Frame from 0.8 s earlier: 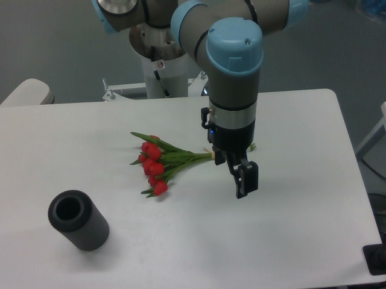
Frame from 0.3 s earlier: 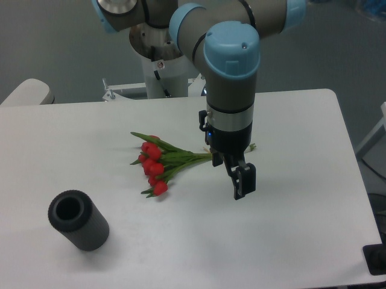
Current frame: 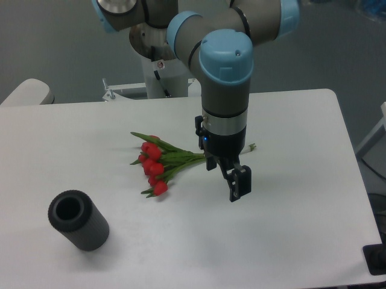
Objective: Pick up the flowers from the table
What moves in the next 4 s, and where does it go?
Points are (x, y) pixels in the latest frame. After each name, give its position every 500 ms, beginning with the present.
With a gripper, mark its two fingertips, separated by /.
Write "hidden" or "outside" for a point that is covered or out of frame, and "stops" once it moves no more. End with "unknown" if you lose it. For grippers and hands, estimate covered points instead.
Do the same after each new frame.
bunch of red tulips: (176, 161) (176, 161) (176, 161) (176, 161) (176, 161) (177, 164) (178, 168) (176, 179) (164, 194)
gripper: (234, 199)/(212, 170) (226, 192)/(200, 168) (222, 178)/(200, 154) (209, 172)/(192, 147) (204, 169)/(188, 145) (201, 171)/(186, 147) (196, 167)/(193, 162) (198, 168)/(197, 166) (185, 195)/(183, 192)

